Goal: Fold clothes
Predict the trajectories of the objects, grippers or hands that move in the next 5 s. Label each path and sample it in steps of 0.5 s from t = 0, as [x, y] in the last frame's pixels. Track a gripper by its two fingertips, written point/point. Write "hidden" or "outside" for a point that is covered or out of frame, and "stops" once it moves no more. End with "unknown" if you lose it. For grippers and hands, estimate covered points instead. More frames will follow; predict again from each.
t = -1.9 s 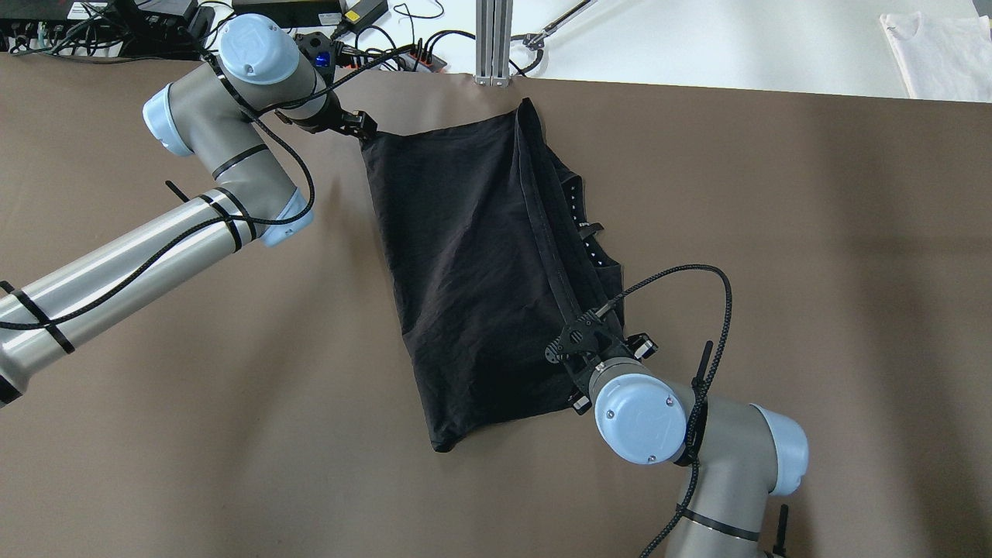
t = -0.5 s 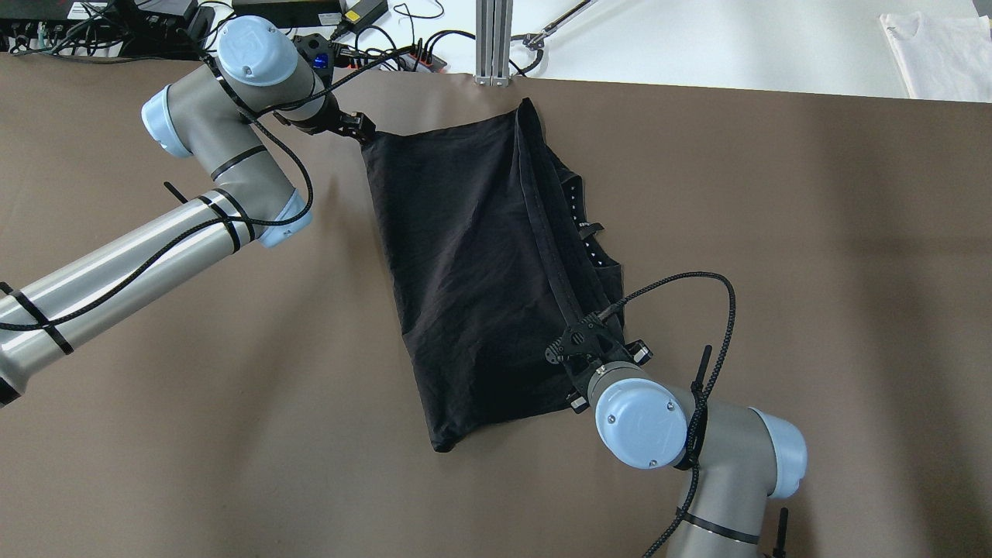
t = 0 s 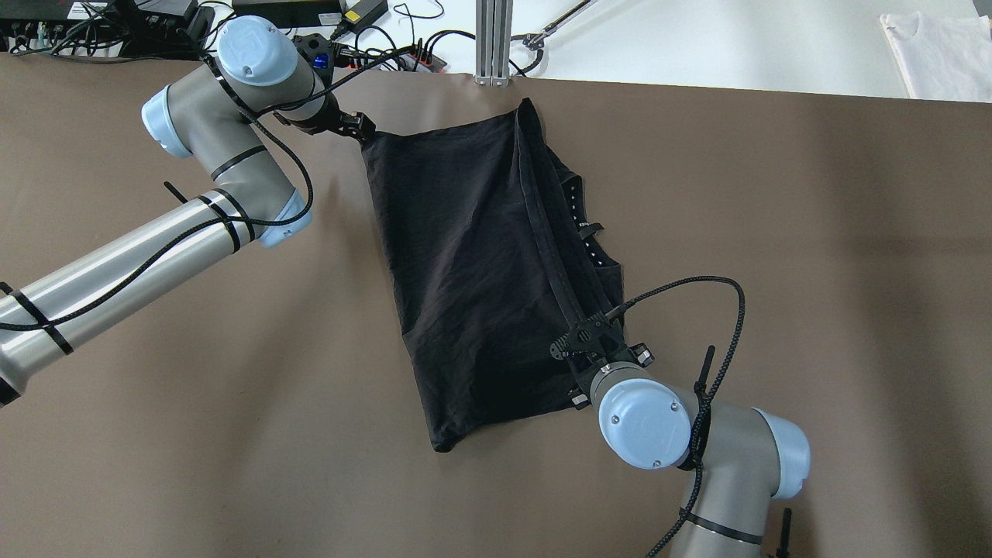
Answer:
black garment: [487, 273] [491, 277] [506, 303] [508, 318] stops
robot's left gripper: [317, 130]/[364, 139] [317, 130]/[365, 139] [317, 131]/[365, 140] [318, 134]/[366, 142] [320, 134]/[368, 143] [338, 141]/[387, 144] [354, 237]/[403, 222] [346, 362]/[393, 339] [363, 460]/[411, 440] [373, 478]/[416, 462] [385, 477]/[422, 463]
robot's right gripper: [604, 367]/[604, 367] [630, 376]/[630, 376] [619, 435]/[619, 435] [605, 473]/[605, 473] [601, 475]/[602, 474] [586, 400]/[633, 396] [576, 369]/[627, 388] stops

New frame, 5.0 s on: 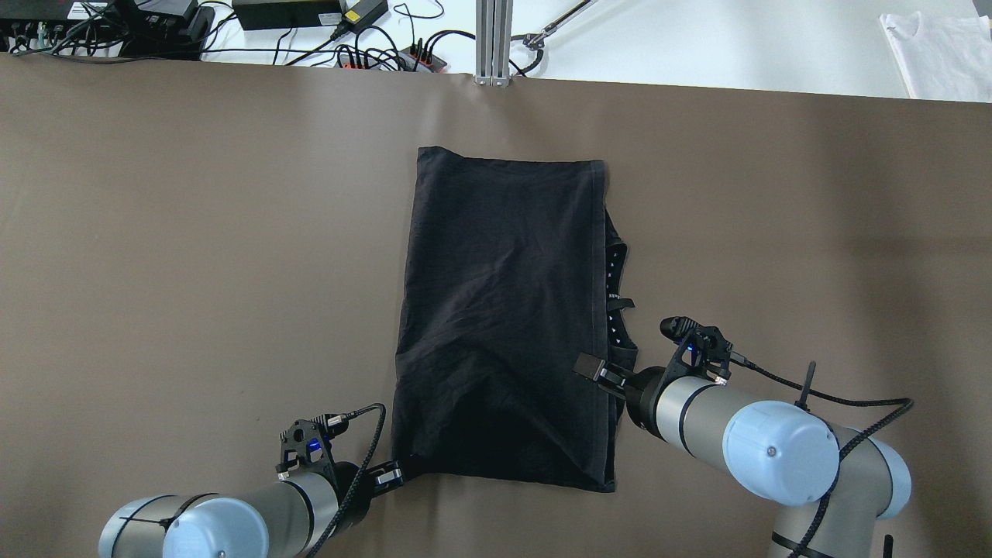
black garment: [508, 319] [508, 319] [508, 319] [508, 319] [508, 319] [508, 319] [509, 320] [510, 324] [506, 347] [512, 297] [516, 290]
robot's left gripper: [385, 477]/[422, 463] [397, 472]/[418, 464] [407, 468]/[408, 467] [407, 467]/[409, 467] [407, 467]/[408, 467] [405, 467]/[407, 466] [408, 463]/[409, 463] [407, 463]/[408, 463] [401, 419]/[403, 419] [419, 288]/[421, 287] [447, 203]/[449, 202]
robot's right gripper: [580, 365]/[628, 390] [581, 366]/[629, 391] [582, 368]/[629, 394] [592, 389]/[636, 418] [587, 414]/[627, 443] [593, 421]/[608, 434] [594, 419]/[597, 423] [576, 436]/[580, 440] [566, 433]/[570, 436] [592, 343]/[596, 346] [598, 290]/[602, 293]

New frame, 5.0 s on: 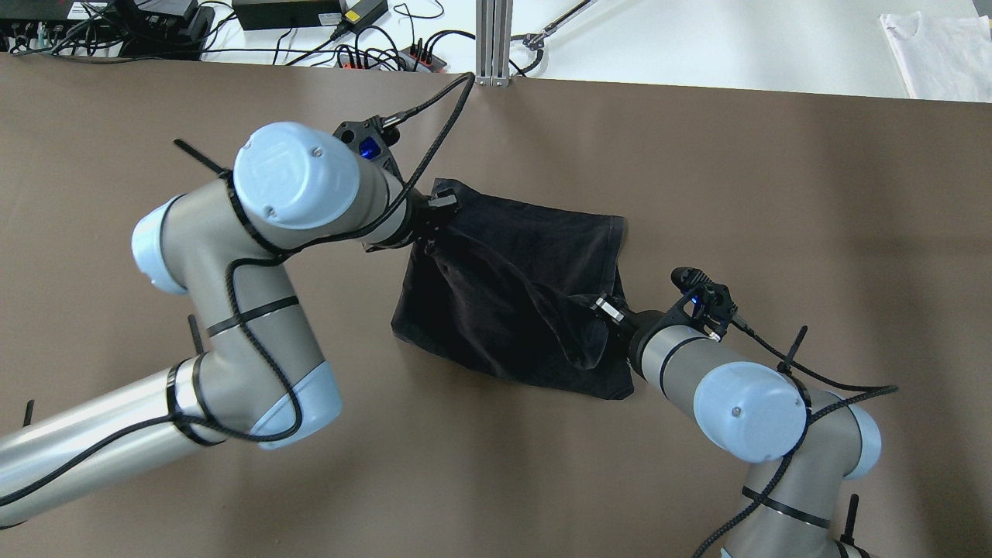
black garment: [516, 290] [524, 278] [529, 273] [527, 273] [525, 273] [525, 273] [526, 273] [534, 270] [543, 267] stops
robot's left gripper: [449, 200]/[450, 199] [454, 183]/[456, 182] [447, 182]/[478, 172] [436, 182]/[490, 166] [436, 182]/[489, 165] [434, 182]/[488, 166] [434, 182]/[487, 166] [432, 184]/[486, 167] [432, 184]/[486, 167] [410, 193]/[464, 177] [285, 202]/[340, 195]
robot's right gripper: [597, 287]/[601, 290] [598, 260]/[602, 263] [597, 231]/[620, 251] [591, 248]/[614, 279] [577, 252]/[597, 280] [564, 246]/[586, 276] [580, 244]/[581, 246] [621, 209]/[624, 212] [605, 183]/[637, 210] [623, 184]/[664, 210] [680, 233]/[731, 240]

